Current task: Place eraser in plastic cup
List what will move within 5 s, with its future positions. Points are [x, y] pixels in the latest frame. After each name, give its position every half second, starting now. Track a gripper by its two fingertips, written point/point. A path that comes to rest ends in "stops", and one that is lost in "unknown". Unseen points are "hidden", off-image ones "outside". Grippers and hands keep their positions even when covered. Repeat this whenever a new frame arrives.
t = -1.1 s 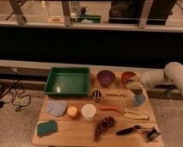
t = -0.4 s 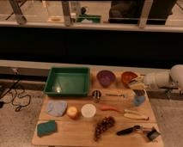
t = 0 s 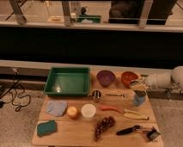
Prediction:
robot's right gripper: [132, 84]/[133, 83] [131, 86]/[131, 85] [130, 87]/[130, 86] [130, 87]/[130, 86] [131, 86]/[131, 85] [131, 86]/[132, 85] stops

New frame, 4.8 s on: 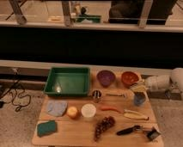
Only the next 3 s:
dark grey eraser: [139, 94] [139, 94] [139, 94] [139, 96] [139, 98] stops
robot's right gripper: [133, 86]/[133, 86] [133, 87]/[133, 86] [131, 90]/[133, 83] [131, 91]/[134, 82] stops

